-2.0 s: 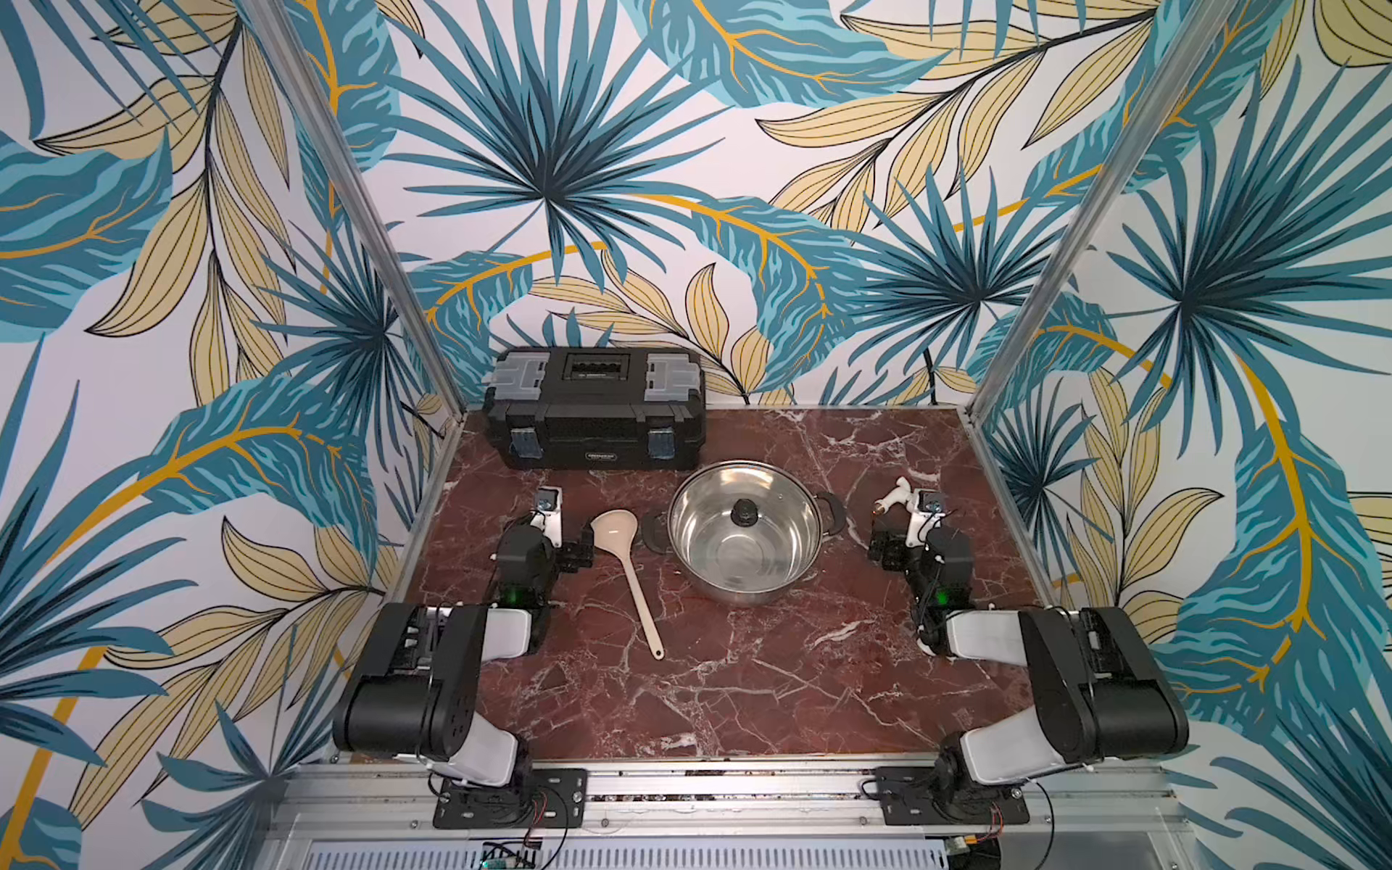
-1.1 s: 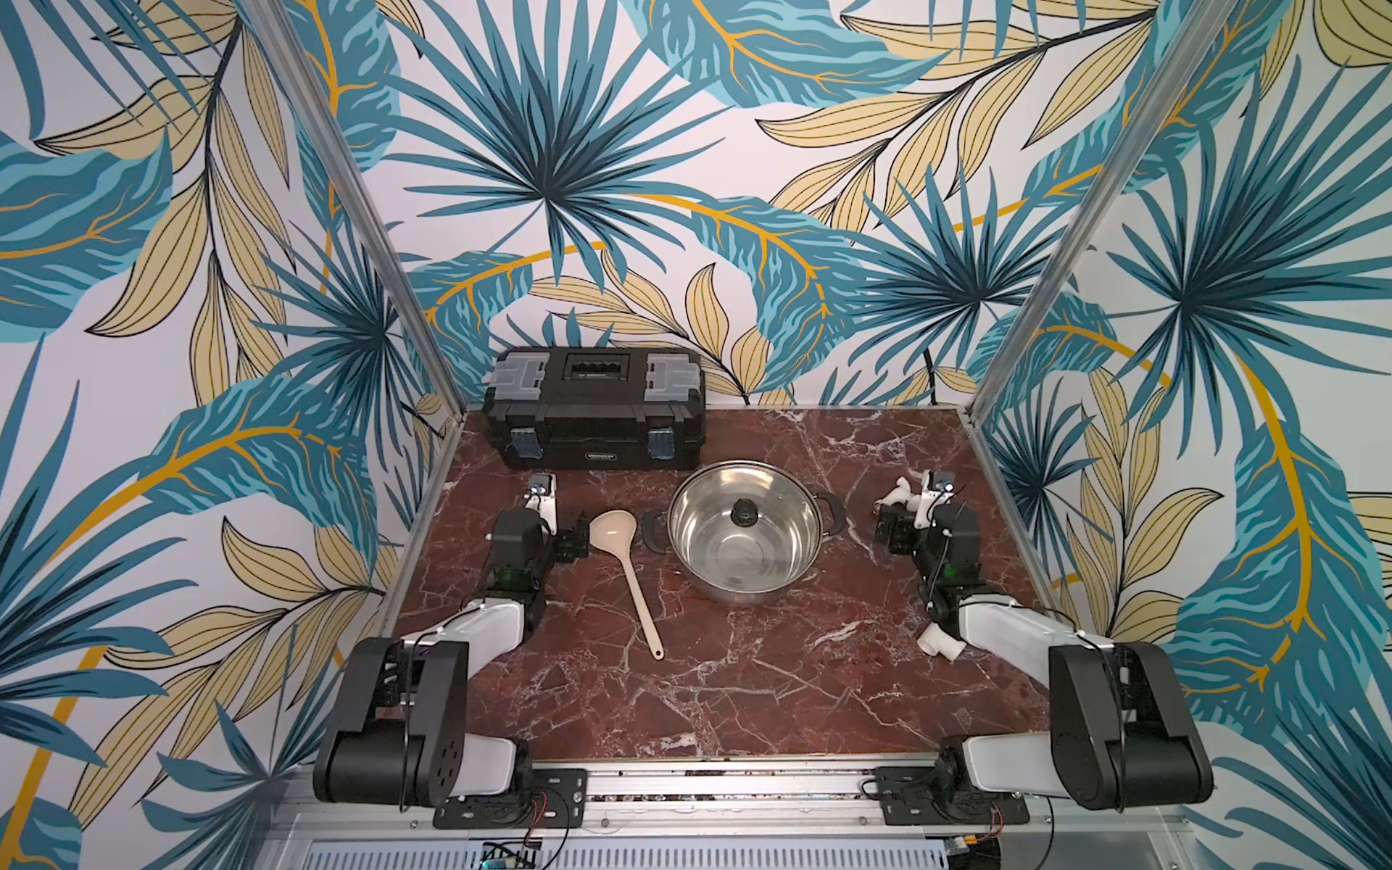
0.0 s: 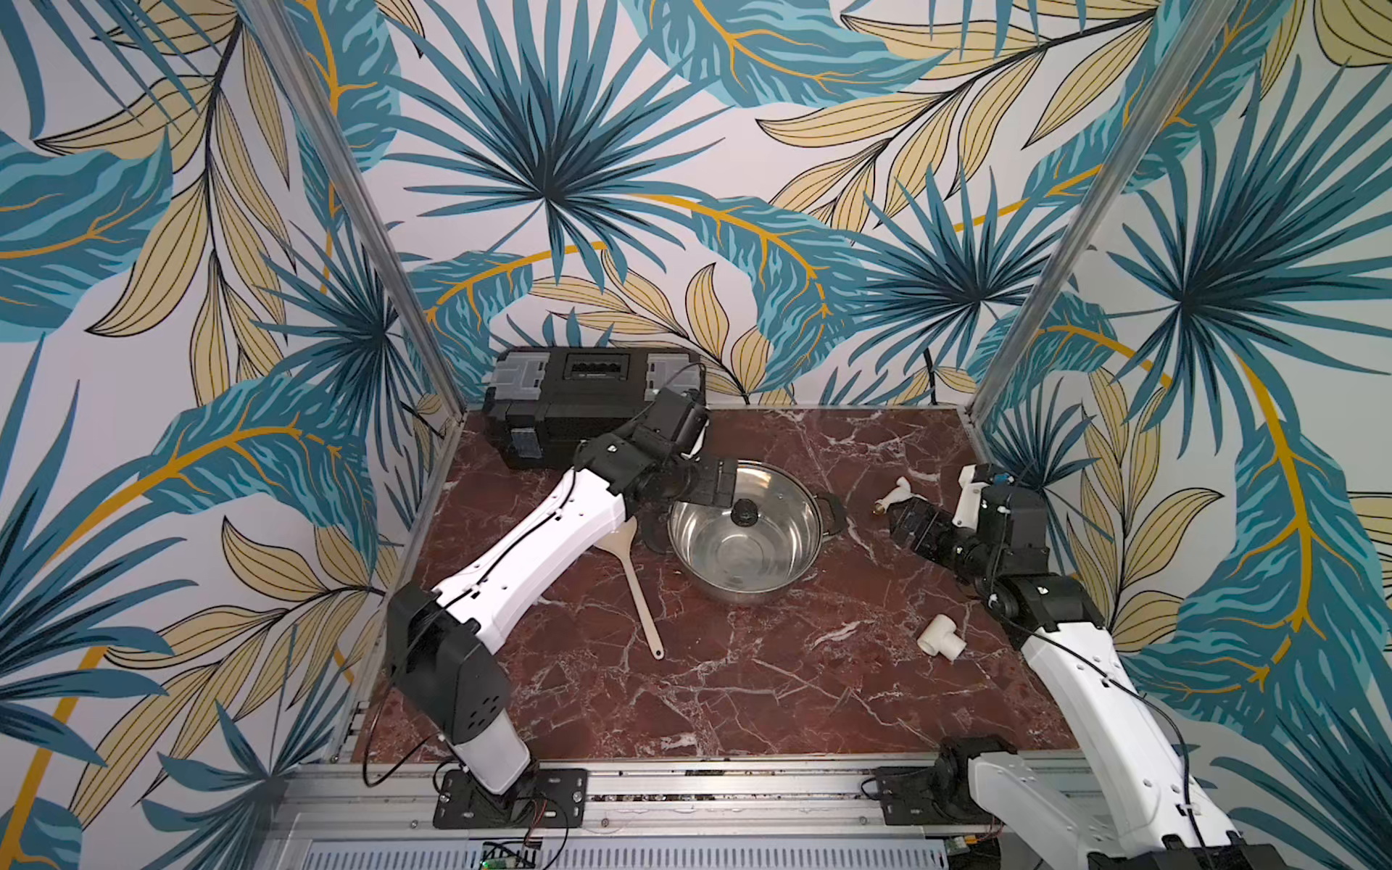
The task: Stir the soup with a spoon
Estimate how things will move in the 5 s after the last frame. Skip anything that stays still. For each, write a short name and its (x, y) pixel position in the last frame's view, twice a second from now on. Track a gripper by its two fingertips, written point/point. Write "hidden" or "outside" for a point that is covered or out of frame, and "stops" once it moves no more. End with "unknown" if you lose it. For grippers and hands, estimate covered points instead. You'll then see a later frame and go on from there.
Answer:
glass lid with black knob: (744, 524) (744, 524) (744, 524) (744, 524) (744, 524) (739, 517) (704, 501) (543, 510) (519, 559) (505, 574) (505, 589)
robot's left gripper: (676, 475)/(733, 483) (720, 494)/(769, 514) (727, 496)/(769, 514) (726, 504)/(762, 520) (730, 507)/(759, 520) (737, 508)/(758, 518) (710, 467)/(734, 475) (507, 514)/(534, 506) (495, 552)/(518, 542) (485, 573)/(507, 562) (470, 584)/(518, 556)
robot's right gripper: (889, 508)/(938, 532) (889, 513)/(936, 537) (888, 516)/(934, 541) (888, 517)/(935, 541) (889, 517)/(935, 541) (890, 516)/(937, 540) (890, 511)/(937, 534) (808, 508)/(856, 513) (683, 604)/(733, 579) (628, 629)/(680, 601) (622, 623)/(670, 600)

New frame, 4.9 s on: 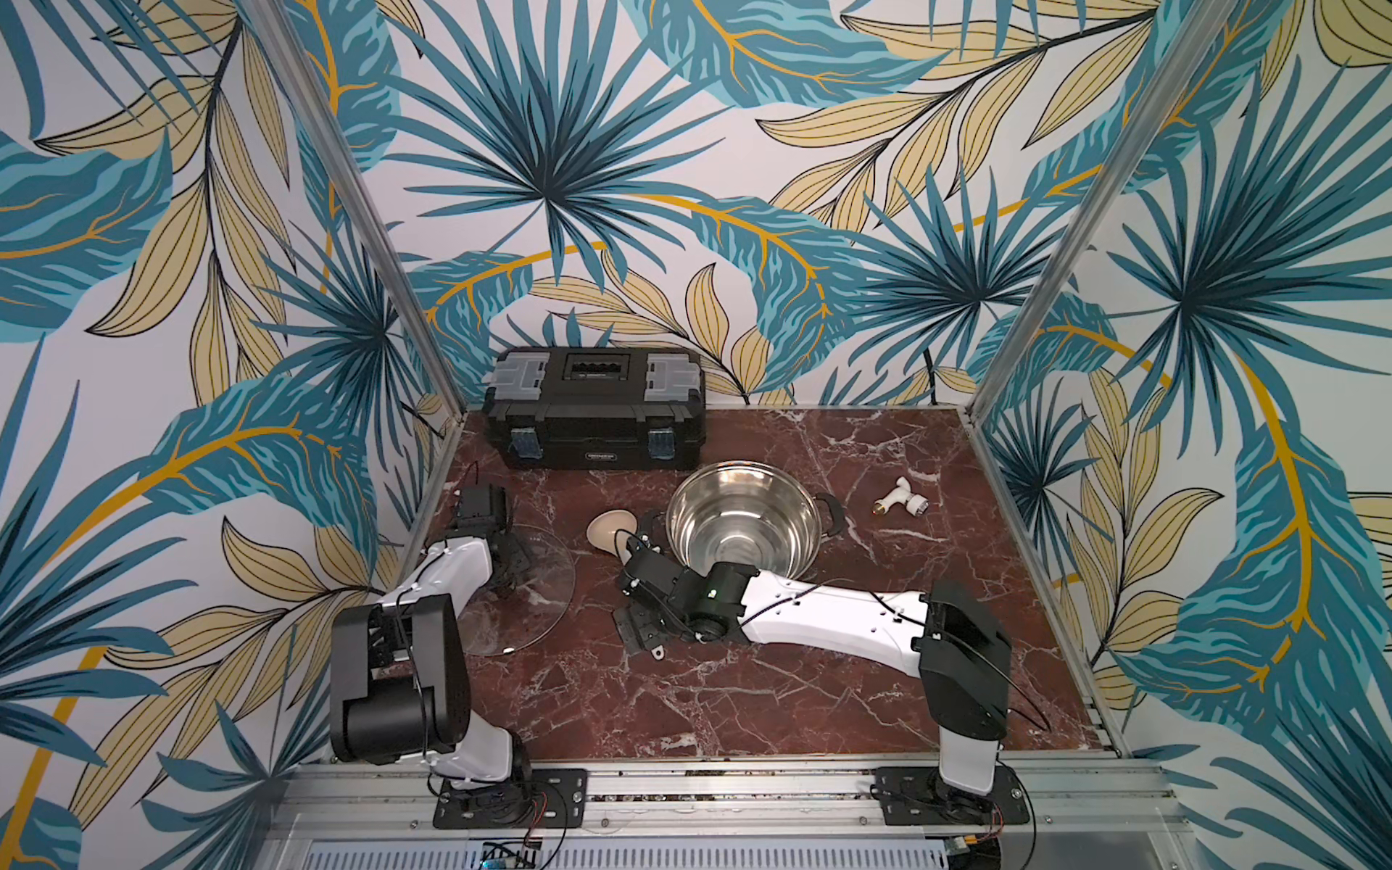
beige soup spoon: (629, 572) (629, 572) (629, 572) (629, 573) (629, 576) (629, 507) (660, 443) (647, 450) (644, 440) (603, 423) (567, 423)
robot's left gripper: (472, 586)/(517, 561) (452, 554)/(503, 518) (464, 567)/(513, 529) (473, 569)/(520, 529) (475, 569)/(521, 529) (514, 559)/(551, 529) (623, 511)/(636, 502) (664, 494)/(668, 491) (666, 485)/(667, 484) (638, 462)/(637, 460) (604, 455)/(602, 453)
robot's right gripper: (622, 626)/(673, 601) (623, 624)/(659, 606) (628, 628)/(654, 614) (636, 629)/(652, 622) (645, 631)/(647, 630) (642, 579)/(644, 578) (673, 523)/(675, 523) (662, 539)/(663, 539) (658, 527)/(659, 527) (650, 522)/(665, 521) (627, 501)/(638, 502)

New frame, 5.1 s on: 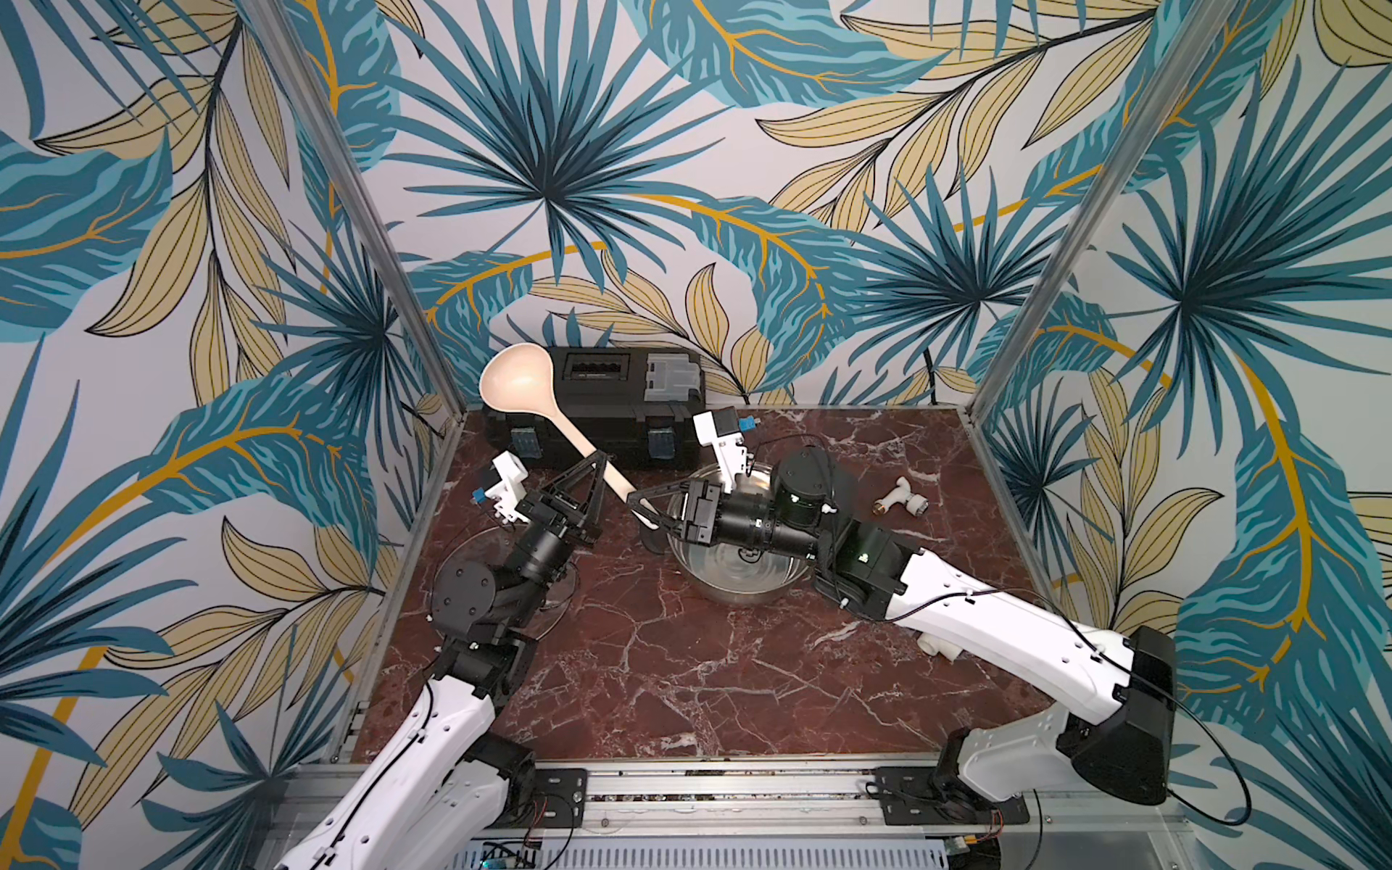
beige soup spoon: (561, 424) (559, 426) (559, 428) (658, 423) (789, 432) (781, 513) (747, 526) (726, 542) (762, 554) (777, 538) (747, 543)
robot's left gripper: (604, 457)/(602, 455) (603, 460)/(601, 458) (601, 463)/(599, 461) (608, 514)/(604, 483) (608, 479)/(668, 479) (589, 469)/(657, 492) (584, 485)/(652, 501) (581, 488)/(649, 499) (583, 489)/(650, 499) (591, 491)/(658, 500) (593, 492)/(659, 499)
robot's right gripper: (627, 497)/(637, 498) (616, 498)/(623, 500) (616, 503)/(617, 504) (685, 409)/(687, 409) (823, 490)/(826, 489) (813, 543)/(816, 541) (779, 541)/(782, 539) (755, 572)/(758, 570) (800, 589)/(803, 587) (805, 557)/(807, 555) (774, 561)/(776, 559)

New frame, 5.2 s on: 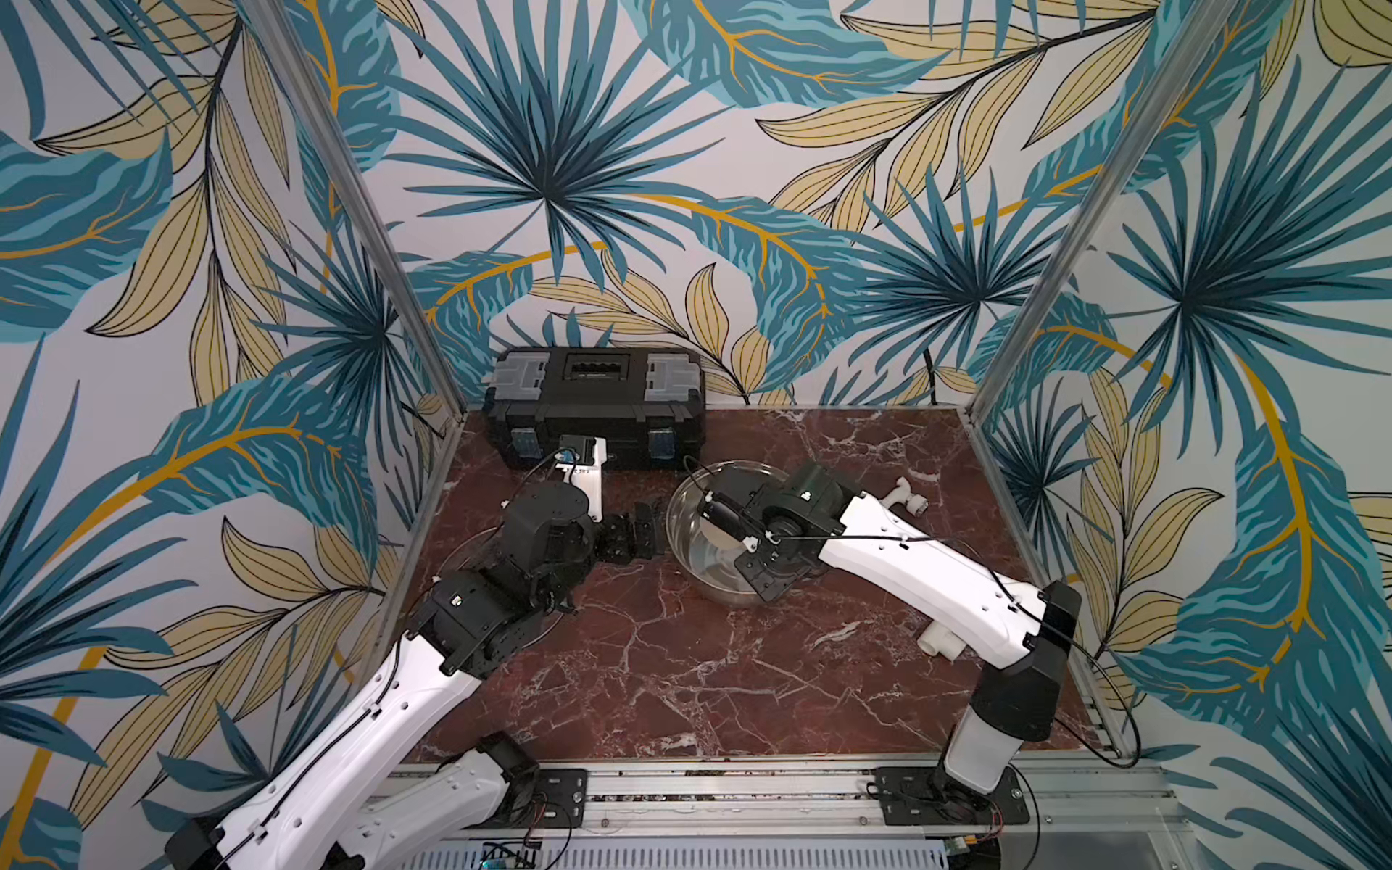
beige soup spoon: (733, 546) (776, 557) (761, 538) (742, 539) (765, 553) (766, 530) (736, 534) (751, 557) (780, 540) (755, 542) (745, 547)
robot's left gripper: (593, 492)/(659, 499) (594, 493)/(660, 499) (601, 493)/(665, 501) (609, 500)/(672, 511) (644, 521)/(695, 560) (658, 519)/(702, 572) (659, 517)/(703, 571) stops
robot's right gripper: (775, 571)/(778, 569) (817, 585)/(820, 583) (813, 558)/(815, 556) (766, 568)/(769, 566) (802, 594)/(805, 592) (805, 553)/(808, 551) (761, 556)/(764, 555) (788, 595)/(791, 593) (814, 569)/(817, 567) (759, 552)/(762, 550) (779, 592)/(782, 590)

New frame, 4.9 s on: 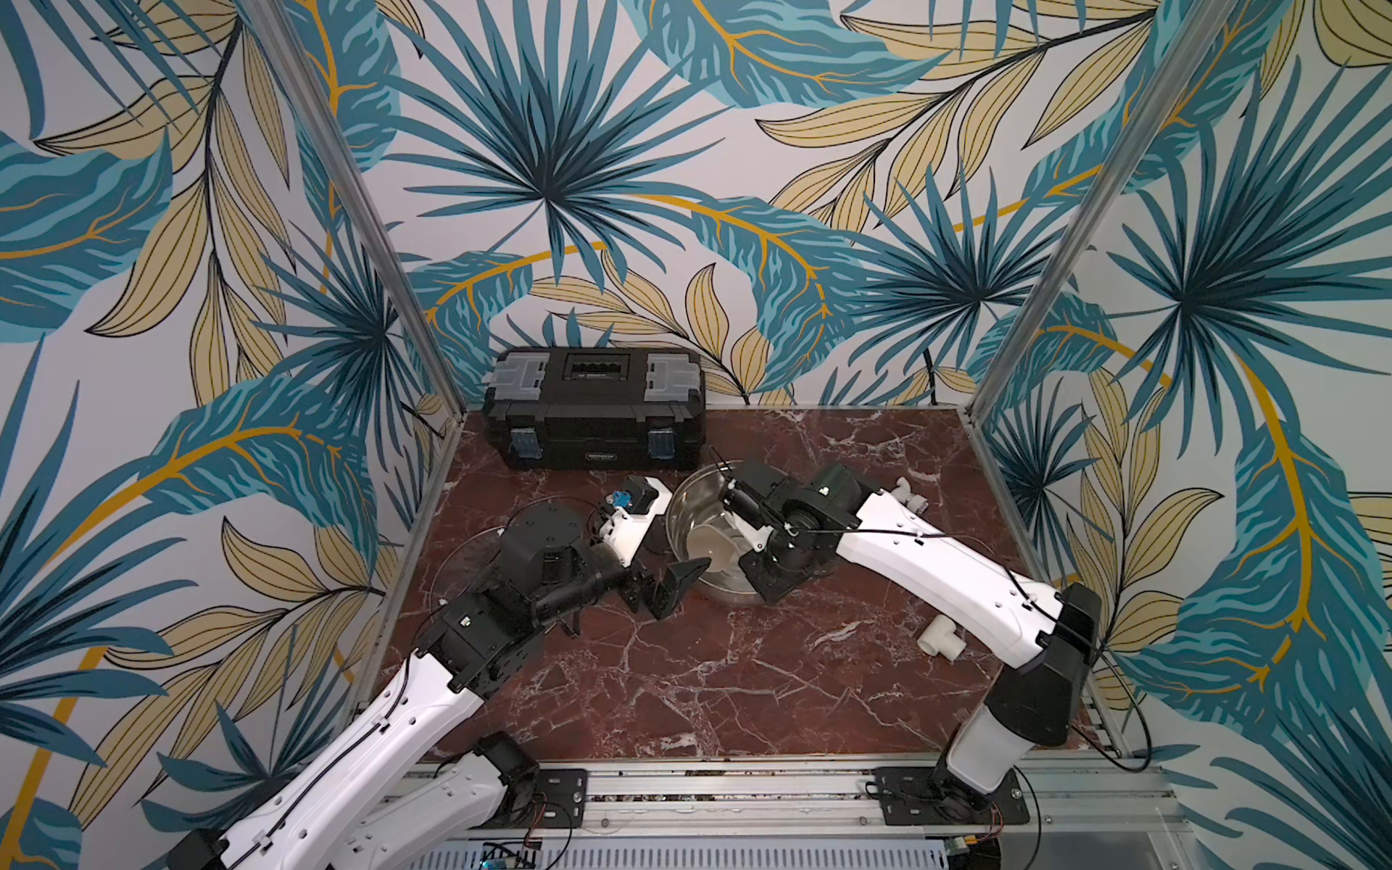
beige soup spoon: (735, 546) (771, 549) (768, 534) (737, 534) (756, 554) (771, 537) (733, 531) (742, 554) (771, 543) (727, 531) (750, 555)
robot's right gripper: (768, 583)/(771, 582) (814, 600)/(817, 598) (807, 553)/(810, 551) (757, 554)/(759, 552) (807, 592)/(810, 590) (813, 557)/(816, 555) (751, 553)/(754, 551) (788, 594)/(790, 592) (808, 563)/(811, 560) (745, 557)/(748, 555) (786, 592)/(789, 590)

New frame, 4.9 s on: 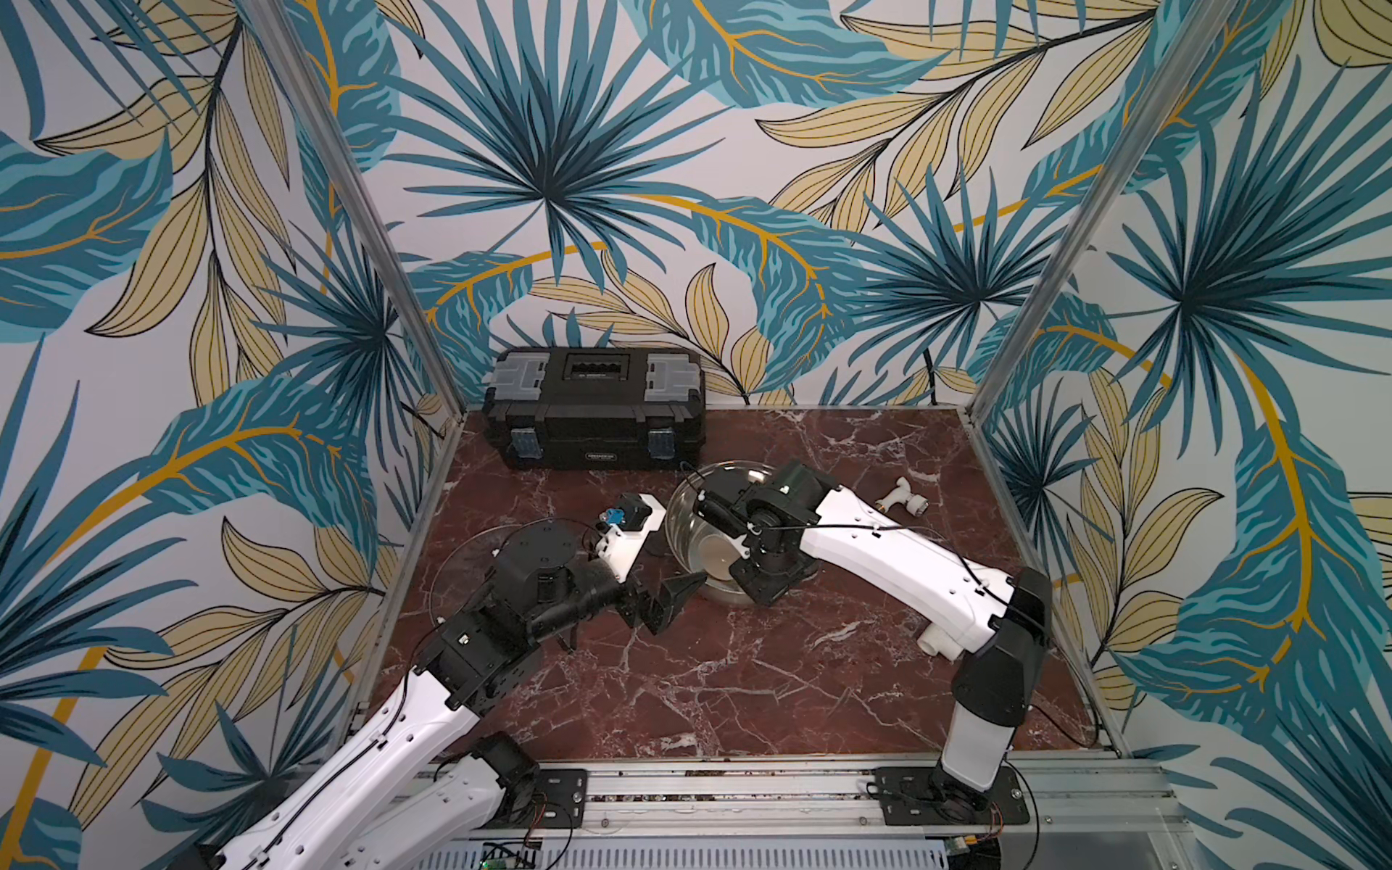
beige soup spoon: (737, 557) (781, 543) (748, 507) (742, 548) (787, 539) (742, 507) (735, 550) (771, 527) (746, 524) (748, 531) (794, 535)
robot's right gripper: (770, 586)/(773, 584) (821, 567)/(824, 565) (774, 531)/(777, 529) (774, 569)/(777, 567) (818, 566)/(821, 564) (768, 531)/(771, 529) (768, 576)/(771, 574) (818, 573)/(821, 571) (765, 535)/(768, 533) (775, 576)/(778, 574) (825, 565)/(828, 563)

